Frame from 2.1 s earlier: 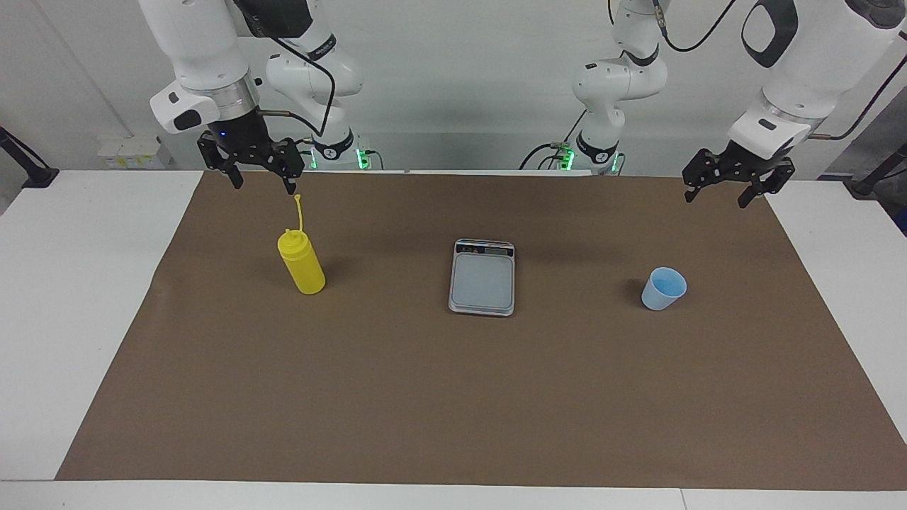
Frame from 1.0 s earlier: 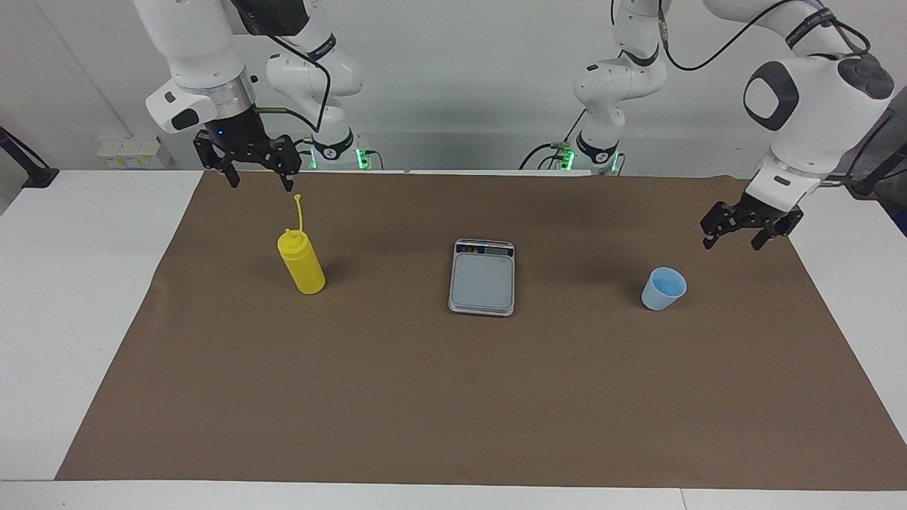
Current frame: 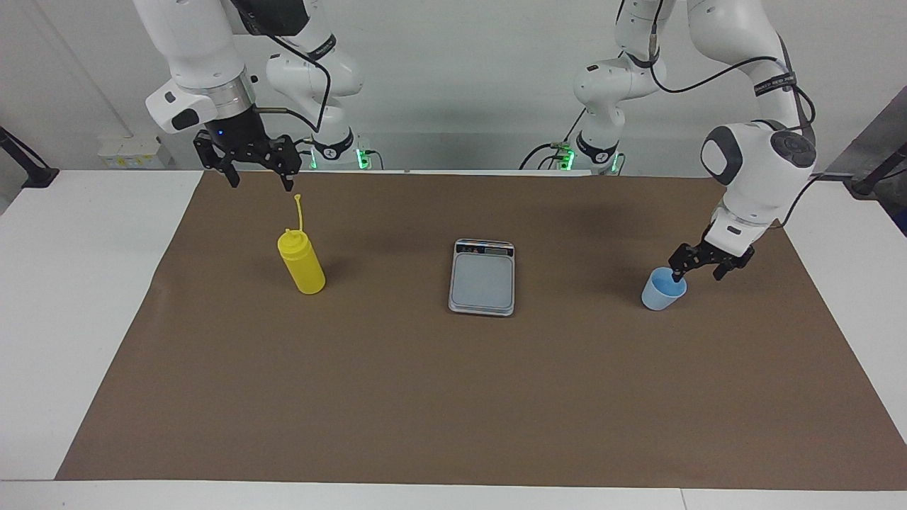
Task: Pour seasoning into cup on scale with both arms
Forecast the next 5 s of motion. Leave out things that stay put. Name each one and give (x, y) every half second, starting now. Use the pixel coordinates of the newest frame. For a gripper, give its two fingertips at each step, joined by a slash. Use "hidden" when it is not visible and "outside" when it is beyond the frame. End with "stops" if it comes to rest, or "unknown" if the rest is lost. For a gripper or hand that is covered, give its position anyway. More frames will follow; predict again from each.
light blue cup: (663, 288) (663, 288) (663, 288) (667, 288) (638, 276) (537, 257) (491, 256) (483, 264) stops
robot's left gripper: (680, 279)/(718, 276) (666, 288)/(699, 286) (680, 290)/(682, 290) (685, 288)/(686, 288) (657, 277)/(659, 277) (554, 259)/(556, 258) (507, 259)/(509, 259) (498, 266)/(499, 266) (493, 270)/(500, 270) (507, 266)/(546, 264) (611, 241)/(658, 242)

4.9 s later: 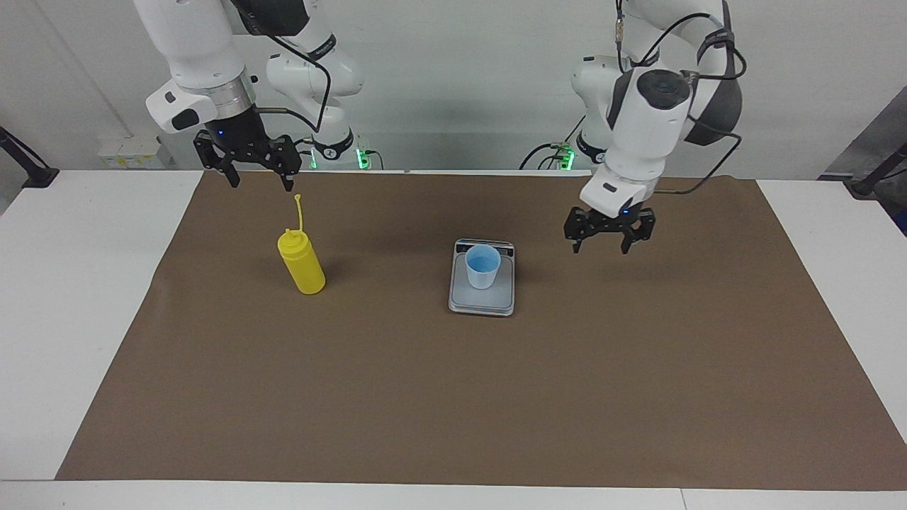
robot's left gripper: (581, 251)/(626, 251) (667, 205)/(719, 208) (682, 189)/(734, 195) (694, 192)/(746, 196) (692, 200)/(744, 203) stops

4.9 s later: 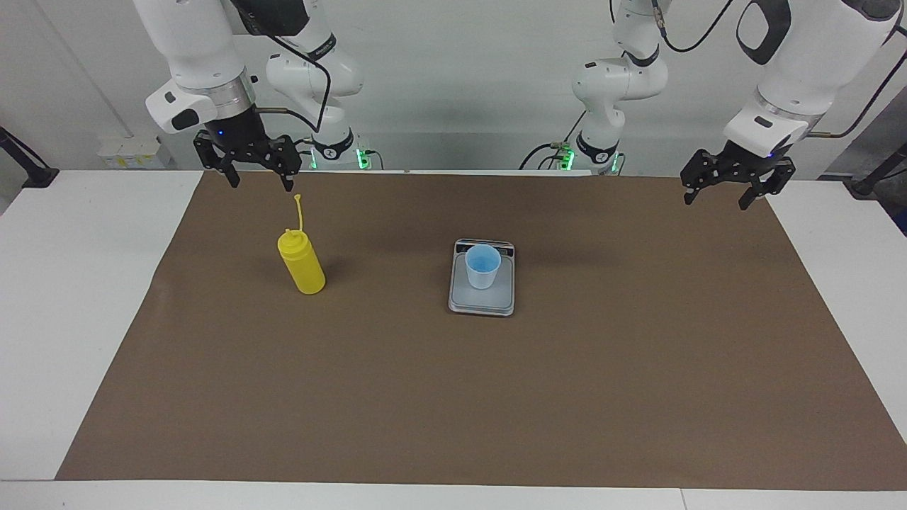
yellow squeeze bottle: (302, 261) (302, 261) (302, 261) (302, 261) (302, 260) (303, 259) (304, 258) (311, 263) (320, 268) (341, 267) (380, 270)
robot's right gripper: (238, 184)/(288, 187) (238, 184)/(288, 187) (231, 188)/(278, 195) (234, 218)/(258, 240) (249, 249)/(261, 278) (279, 250)/(286, 281) (295, 239)/(303, 271) (315, 256)/(319, 284) (324, 265)/(326, 287) (341, 266)/(342, 286) (376, 268)/(382, 287)

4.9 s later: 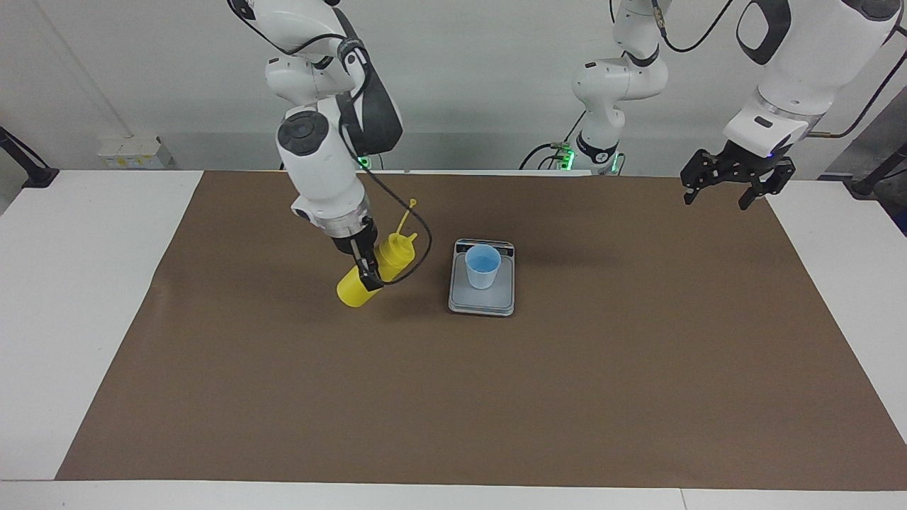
yellow squeeze bottle: (377, 269) (408, 274) (421, 284) (424, 289) (430, 286) (433, 285) (431, 283) (400, 264) (376, 241) (342, 244) (316, 257)
robot's right gripper: (374, 267)/(378, 287) (402, 272)/(412, 290) (411, 284)/(424, 301) (411, 288)/(428, 304) (423, 285)/(439, 300) (423, 285)/(439, 300) (423, 282)/(437, 297) (393, 260)/(401, 279) (372, 238)/(381, 258) (344, 241)/(350, 260) (324, 252)/(325, 272)

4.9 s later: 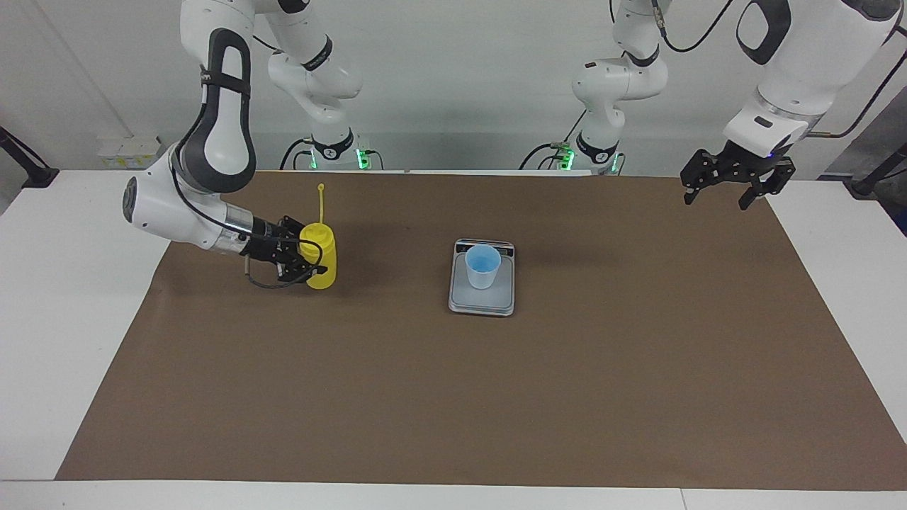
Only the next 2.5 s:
yellow squeeze bottle: (317, 255) (308, 269) (299, 275) stops
robot's right gripper: (325, 251)/(326, 270) (314, 265)/(314, 284) (300, 258)/(297, 291) (265, 239)/(276, 266) (265, 218)/(300, 230) (244, 193)/(292, 201)

